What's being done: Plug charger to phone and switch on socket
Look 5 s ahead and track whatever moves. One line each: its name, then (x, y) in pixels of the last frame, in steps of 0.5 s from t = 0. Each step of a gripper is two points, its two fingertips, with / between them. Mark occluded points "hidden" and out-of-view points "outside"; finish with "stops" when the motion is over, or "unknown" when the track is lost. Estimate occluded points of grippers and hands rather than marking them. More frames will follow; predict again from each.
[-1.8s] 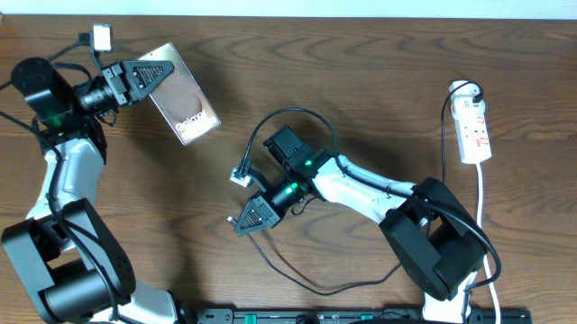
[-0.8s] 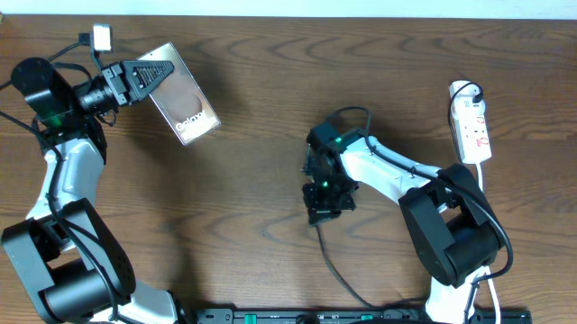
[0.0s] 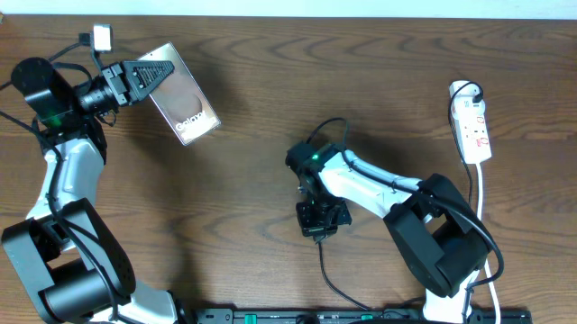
Galaxy smartphone: (179, 94) (179, 94) (179, 94) (186, 95) (196, 96) (208, 98) (217, 100) (219, 101) stops
black charging cable: (451, 268) (435, 263) (420, 258) (405, 242) (400, 235) stops
robot's left gripper: (171, 66)/(171, 66) (171, 66)/(171, 66) (171, 66)/(171, 66) (176, 67)/(176, 67) (196, 68)/(196, 68) (210, 70)/(210, 70) (214, 72)/(214, 72) (218, 73)/(218, 73) stops
robot's right gripper: (318, 240)/(318, 240) (319, 246)/(319, 246) (277, 217)/(277, 217) (238, 178)/(238, 178) (238, 171)/(238, 171) (242, 161)/(242, 161) stops

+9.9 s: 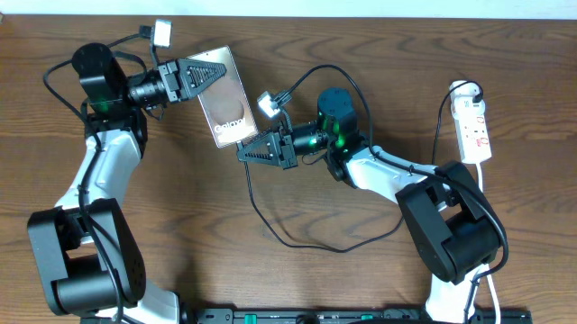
Galaxy smartphone: (224, 97) (225, 101) (230, 106) (202, 120) (195, 162) (194, 176) (197, 184) (201, 183) (206, 181) stops
black charging cable: (395, 229) (394, 229) (394, 229) (388, 233) (382, 246) (380, 250) (380, 255) (380, 257) stops
robot's left gripper: (224, 69)/(224, 69) (228, 73)/(228, 73) (231, 78)/(231, 78) (194, 95)/(194, 94) (182, 144)/(183, 143) (183, 161)/(183, 160) (185, 166)/(186, 165) (180, 176)/(193, 161) (177, 187)/(196, 164) (155, 179)/(181, 158) (151, 176)/(178, 156)
robot's right gripper: (239, 153)/(239, 153) (239, 145)/(241, 138) (240, 145)/(244, 131) (259, 132)/(262, 120) (260, 133)/(263, 121) (260, 133)/(263, 122) (260, 133)/(263, 124) (260, 134)/(263, 124) (261, 134)/(264, 127) (278, 142)/(300, 152) (425, 81)/(464, 99)

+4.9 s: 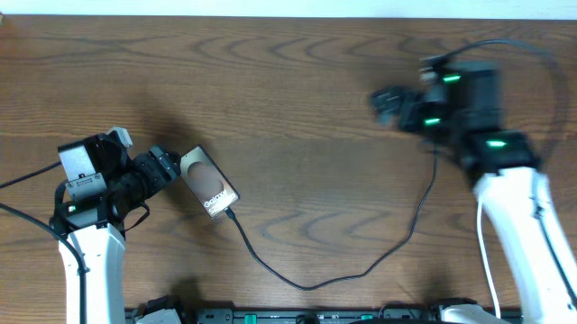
robot's right gripper: (384, 93)/(422, 107) (514, 67)/(550, 93) (484, 101)/(512, 120) (466, 105)/(490, 120) (457, 102)/(484, 114) (453, 103)/(482, 115) (454, 105)/(478, 116) (462, 110)/(490, 126) (491, 85)/(531, 110) (503, 77)/(545, 106) (503, 77)/(545, 106)

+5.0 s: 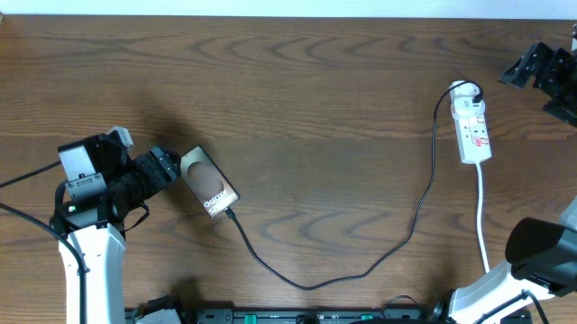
robot's left gripper: (151, 176)/(178, 156) (150, 138)/(190, 128) (128, 165)/(167, 154) (131, 194)/(166, 180) stops
robot's right gripper: (503, 77)/(545, 106) (503, 77)/(545, 106) (503, 77)/(544, 106) (503, 77)/(544, 106) (503, 77)/(544, 106) (503, 77)/(544, 106) (503, 77)/(544, 106) (498, 56)/(542, 81) (438, 62)/(487, 68) (422, 134)/(471, 132) (411, 177)/(457, 174)

